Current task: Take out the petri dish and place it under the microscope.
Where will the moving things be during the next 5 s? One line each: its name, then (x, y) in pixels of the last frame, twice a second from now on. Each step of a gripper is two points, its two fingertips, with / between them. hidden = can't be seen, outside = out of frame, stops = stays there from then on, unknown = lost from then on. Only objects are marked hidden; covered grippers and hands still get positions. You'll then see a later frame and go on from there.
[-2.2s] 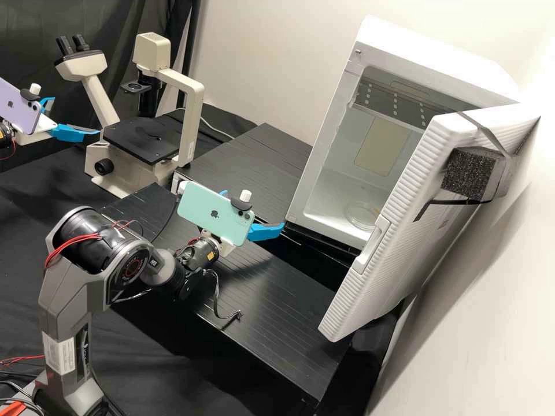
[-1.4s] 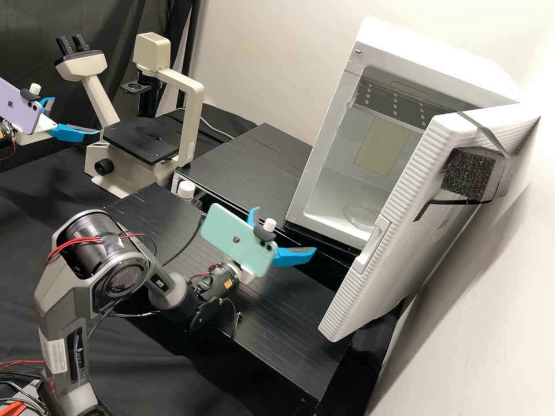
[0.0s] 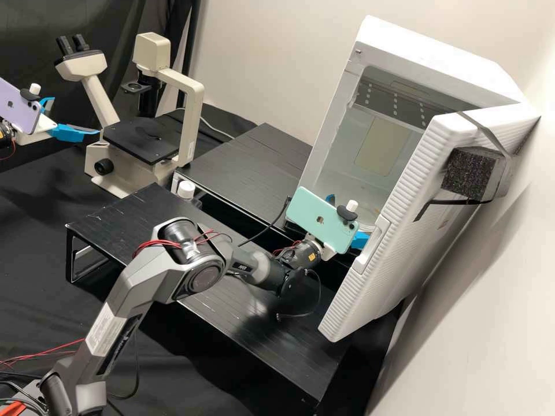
robot's right gripper: (386, 236)/(334, 199) (390, 238)/(340, 201) (388, 229)/(335, 197) (372, 222)/(338, 201) (379, 231)/(328, 200) (395, 237)/(340, 209) (399, 243)/(346, 211) (402, 237)/(348, 205) (399, 233)/(347, 202) (394, 230)/(343, 197) (382, 223)/(348, 202)

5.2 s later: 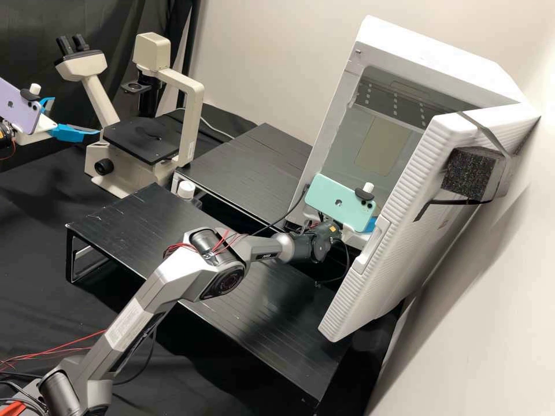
clear petri dish: (361, 209) (361, 209) (361, 209) (328, 201) (296, 194) (264, 186) (212, 166) (160, 146) (150, 140) (148, 136) (146, 133)
robot's right gripper: (381, 224)/(348, 203) (381, 223)/(347, 202) (380, 223)/(347, 202) (387, 223)/(351, 200) (367, 227)/(331, 203) (284, 190)/(241, 170) (206, 152)/(159, 142) (180, 145)/(137, 135) (170, 142)/(130, 135) (163, 137)/(124, 131) (167, 137)/(129, 130)

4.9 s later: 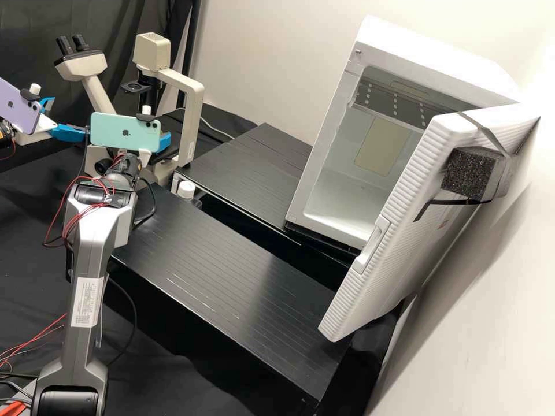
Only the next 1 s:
robot's right gripper: (166, 137)/(128, 129) (177, 142)/(122, 130) (179, 142)/(124, 131)

